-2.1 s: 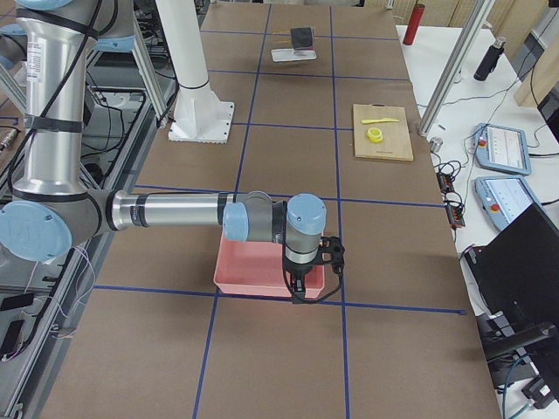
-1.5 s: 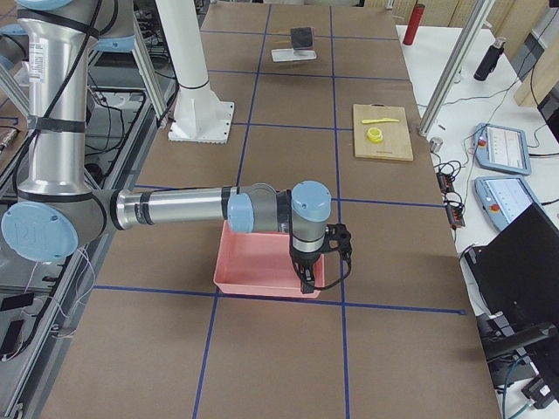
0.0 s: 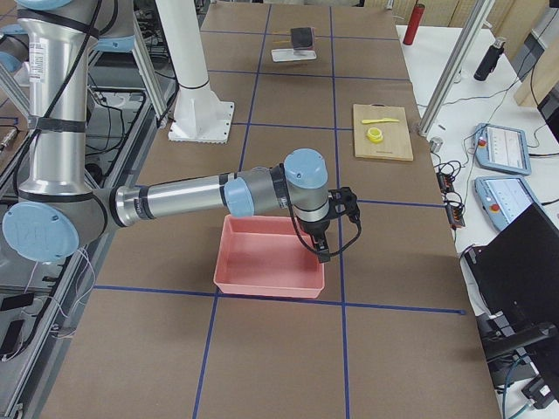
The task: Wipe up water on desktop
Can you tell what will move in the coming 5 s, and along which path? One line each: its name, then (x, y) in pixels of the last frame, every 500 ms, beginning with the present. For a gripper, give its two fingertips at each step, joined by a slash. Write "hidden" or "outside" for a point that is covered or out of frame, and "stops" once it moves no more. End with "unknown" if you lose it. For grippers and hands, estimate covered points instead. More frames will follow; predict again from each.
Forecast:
dark gray cloth: (301, 38) (301, 38) (301, 38) (301, 38) (301, 38) (301, 38) (301, 38) (301, 37) (302, 35) (302, 33) (321, 28)
robot's left gripper: outside outside/(319, 1) (312, 11)/(310, 15) (308, 20)/(306, 24) (306, 26)/(304, 28) (305, 28)/(304, 30) (305, 29)/(304, 30) (304, 29)/(304, 30) (304, 29)/(304, 29) (307, 22)/(307, 22) (330, 15)/(330, 15)
robot's right gripper: (316, 227)/(324, 255) (318, 219)/(323, 247) (318, 221)/(322, 249) (318, 223)/(322, 250) (317, 223)/(322, 250) (317, 224)/(321, 251) (316, 225)/(320, 253) (316, 226)/(320, 253) (316, 225)/(320, 253) (318, 221)/(322, 248) (324, 199)/(331, 224)

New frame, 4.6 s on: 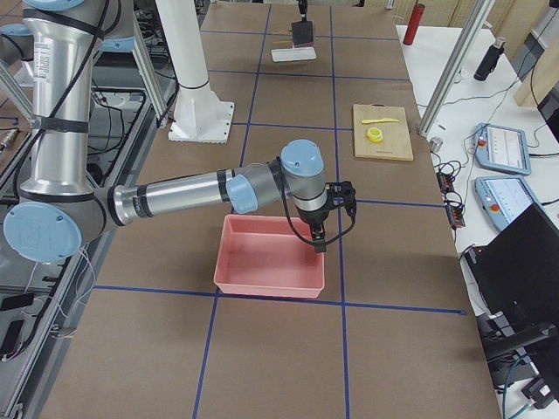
dark gray cloth: (302, 33) (323, 28) (336, 32) (333, 53) (330, 75) (323, 80) (315, 82) (310, 83) (309, 84) (309, 89) (310, 100)
robot's left gripper: (309, 21)/(309, 21) (332, 14)/(332, 14) (344, 20)/(344, 20) (344, 41)/(344, 41) (335, 62)/(335, 62) (321, 72)/(321, 72) (315, 73)/(315, 73) (311, 71)/(311, 71) (310, 71)/(310, 71) (310, 72)/(310, 72) (312, 71)/(316, 69)
robot's right gripper: (318, 219)/(323, 246) (324, 196)/(332, 221) (326, 165)/(337, 186) (325, 129)/(337, 143) (308, 99)/(321, 111) (301, 93)/(313, 103) (302, 96)/(311, 103) (303, 97)/(311, 103) (307, 100)/(309, 102) (309, 102)/(309, 102) (313, 99)/(314, 100)

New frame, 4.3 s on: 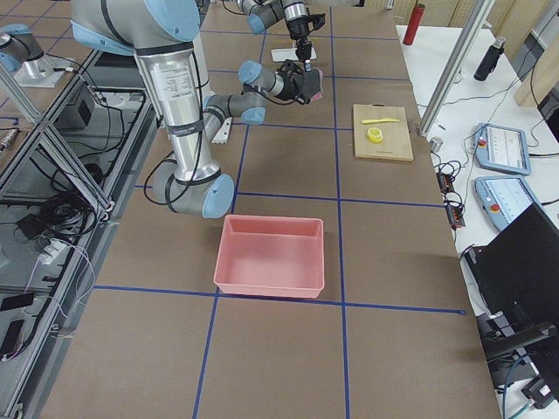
dark gray cloth: (308, 85) (310, 95) (311, 106) (312, 114) (313, 119) (311, 130) (308, 144) (304, 159) (304, 174) (307, 182) (310, 151)
robot's left gripper: (310, 72)/(310, 72) (310, 73)/(313, 71) (320, 63)/(323, 63) (337, 38)/(335, 45) (342, 9)/(337, 22) outside outside outside stops
robot's right gripper: (308, 102)/(309, 102) (310, 100)/(311, 101) (319, 99)/(319, 100) (324, 105)/(324, 105) (326, 112)/(326, 112) (323, 123)/(323, 124) (311, 133)/(311, 133) (302, 149)/(302, 149) (300, 190)/(300, 190) (310, 190)/(310, 191) (314, 152)/(314, 152)

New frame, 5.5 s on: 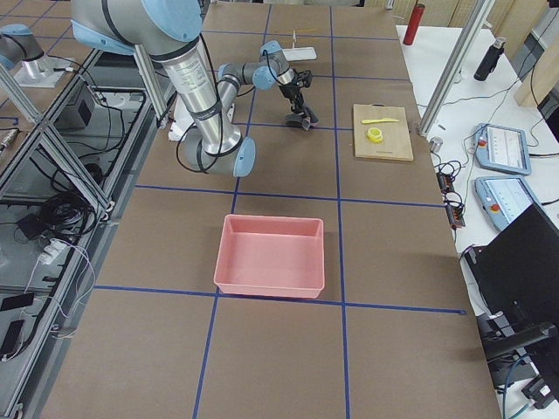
dark gray cloth: (302, 119) (295, 140) (288, 162) (285, 182) (286, 167) (287, 137) (298, 143) (312, 160) (322, 171) (323, 165) (325, 159)
robot's right gripper: (304, 116)/(303, 116) (295, 136)/(295, 136) (283, 164)/(283, 164) (277, 192)/(277, 192) (288, 171)/(288, 171) (288, 135)/(288, 136) (291, 123)/(291, 124) (308, 157)/(308, 158) (323, 201)/(323, 201) (327, 190)/(328, 190) (325, 148)/(325, 148)

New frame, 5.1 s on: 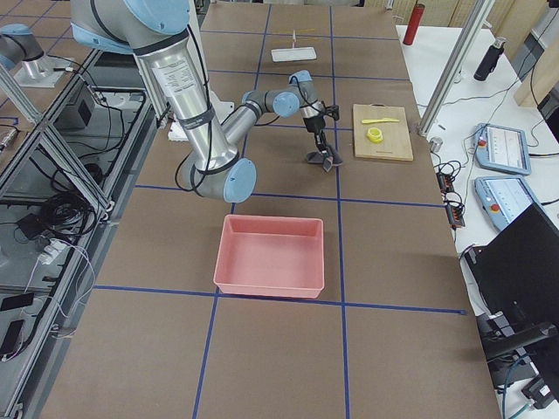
dark gray cloth: (325, 158) (315, 153) (304, 148) (294, 143) (279, 165) (265, 187) (264, 211) (264, 235) (264, 249) (265, 254) (266, 257)
robot's right gripper: (323, 140)/(323, 140) (320, 112)/(320, 112) (318, 107)/(318, 107) (296, 134)/(296, 134) (268, 167)/(268, 167) (262, 188)/(262, 188) (267, 231)/(267, 231) (261, 248)/(261, 249) (262, 238)/(262, 239) (262, 231)/(266, 246) (275, 237)/(276, 261)

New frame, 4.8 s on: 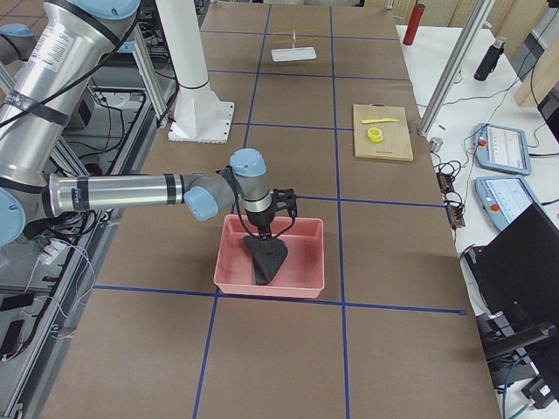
robot's left gripper: outside outside outside outside outside outside outside/(316, 0) stops
robot's right gripper: (269, 232)/(271, 255) (297, 238)/(298, 262) (320, 236)/(321, 260) (307, 274)/(302, 302) (299, 285)/(293, 315) (304, 281)/(300, 311) (302, 274)/(300, 305) (300, 273)/(298, 303) stops

